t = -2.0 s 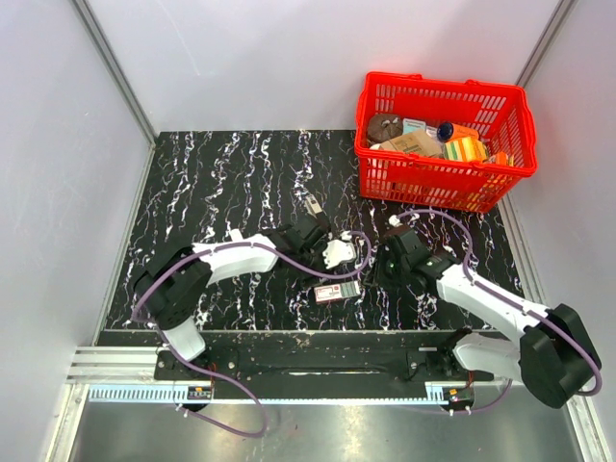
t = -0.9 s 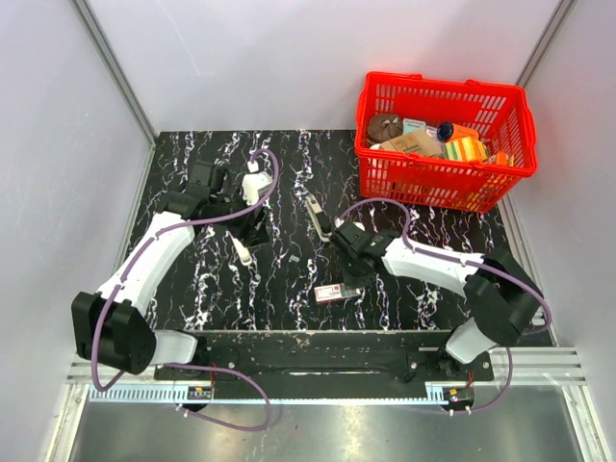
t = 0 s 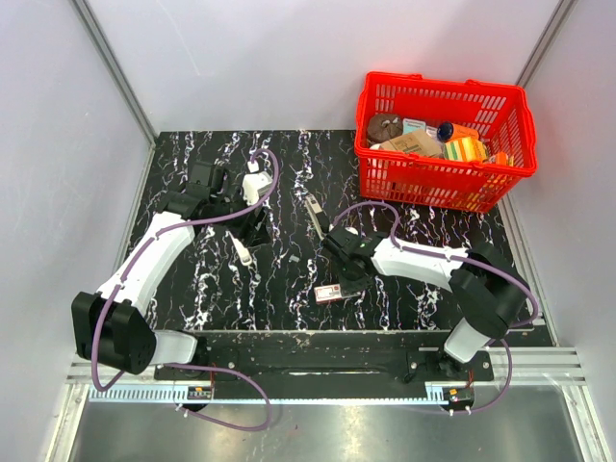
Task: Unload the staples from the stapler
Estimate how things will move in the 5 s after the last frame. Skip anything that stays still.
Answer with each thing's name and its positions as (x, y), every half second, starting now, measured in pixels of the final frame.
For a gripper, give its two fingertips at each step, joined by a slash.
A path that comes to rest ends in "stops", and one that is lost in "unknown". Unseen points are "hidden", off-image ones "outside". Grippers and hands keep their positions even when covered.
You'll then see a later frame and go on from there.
small strip of staples: (295, 259) (295, 259) (295, 259) (295, 259) (295, 259) (295, 259) (295, 259) (296, 254) (298, 244) (327, 178) (331, 187)
left gripper: (247, 247)/(268, 242) (247, 247)/(268, 242) (251, 247)/(269, 242) (274, 263)/(293, 258) (285, 262)/(300, 258) (287, 261)/(300, 258) (289, 261)/(299, 258) (292, 256)/(298, 252) (294, 245)/(301, 242) (325, 181)/(326, 176) (330, 189)/(332, 183)
right gripper: (342, 291)/(347, 294) (341, 291)/(347, 294) (347, 277)/(354, 280) (362, 279)/(367, 282) (367, 276)/(372, 279) (367, 276)/(372, 279) (367, 276)/(372, 279) (367, 275)/(373, 278) (368, 273)/(373, 276) (355, 227)/(363, 237) (334, 208)/(342, 217)

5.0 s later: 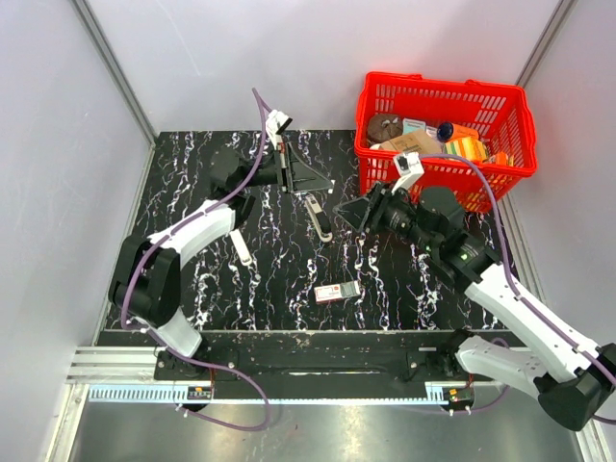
small strip of staples: (331, 187) (331, 189) (330, 189) (329, 190) (332, 199) (339, 212) (355, 257) (356, 285) (351, 289) stops
left gripper: (330, 189)/(332, 183) (329, 193)/(331, 187) (329, 193)/(331, 187) (328, 193)/(330, 187) (324, 192)/(327, 186) (320, 189)/(322, 184) (295, 224)/(306, 220) (287, 251)/(303, 249) stops
right gripper: (334, 208)/(342, 217) (328, 195)/(332, 201) (326, 194)/(329, 199) (325, 194)/(328, 199) (329, 202)/(331, 206) (337, 216)/(339, 220) (353, 256)/(357, 259) (355, 281)/(361, 284) (350, 286)/(356, 288) stops

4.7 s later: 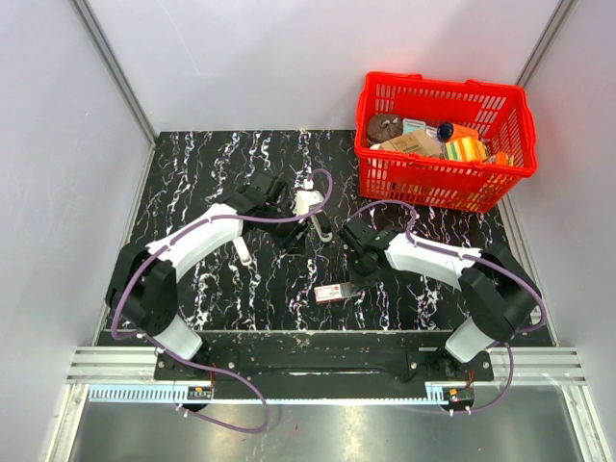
left gripper: (288, 254)/(304, 252) (288, 254)/(305, 252) (288, 254)/(305, 252) (289, 255)/(306, 253) (290, 273)/(304, 270) (295, 280)/(307, 277) (298, 284)/(309, 280) (295, 290)/(309, 286) stops
right gripper: (349, 286)/(355, 288) (348, 285)/(355, 288) (348, 284)/(355, 287) (352, 281)/(359, 283) (362, 281)/(367, 283) (361, 282)/(366, 284) stops

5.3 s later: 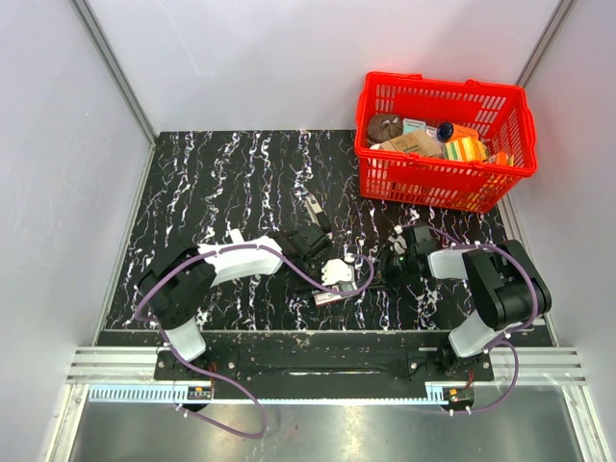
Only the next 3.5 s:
right gripper: (359, 286)/(363, 289) (358, 286)/(362, 289) (357, 286)/(361, 289) (355, 285)/(359, 288) (351, 285)/(355, 288) stops

